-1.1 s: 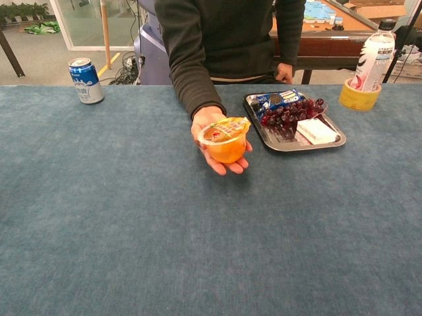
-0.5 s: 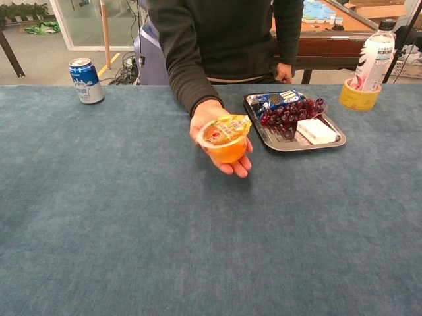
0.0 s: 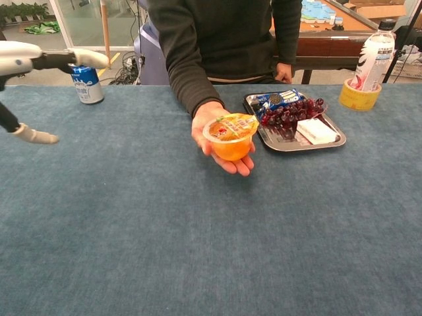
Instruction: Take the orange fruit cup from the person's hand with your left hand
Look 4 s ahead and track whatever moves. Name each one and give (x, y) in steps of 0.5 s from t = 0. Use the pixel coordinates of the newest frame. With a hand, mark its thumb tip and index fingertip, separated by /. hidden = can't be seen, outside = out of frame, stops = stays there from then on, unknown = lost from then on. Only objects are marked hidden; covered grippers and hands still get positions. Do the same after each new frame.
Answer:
orange fruit cup: (231, 136) (232, 137) (235, 139) (238, 140) (239, 140) (218, 124) (171, 107) (137, 129) (128, 149)
robot hand: (57, 140)/(109, 63) (154, 140)/(214, 76) (207, 156)/(271, 104) (221, 165)/(280, 122) (232, 164)/(279, 134) (210, 148)/(244, 122) (167, 132)/(197, 106) (133, 153)/(163, 127) (121, 160)/(153, 118)
human hand on the left: (207, 154)/(233, 172) (207, 157)/(236, 175) (208, 157)/(238, 176) (209, 158)/(237, 177) (208, 159)/(237, 176) (206, 157)/(235, 170) (206, 157)/(235, 159) (206, 157)/(234, 156) (209, 157)/(237, 156)

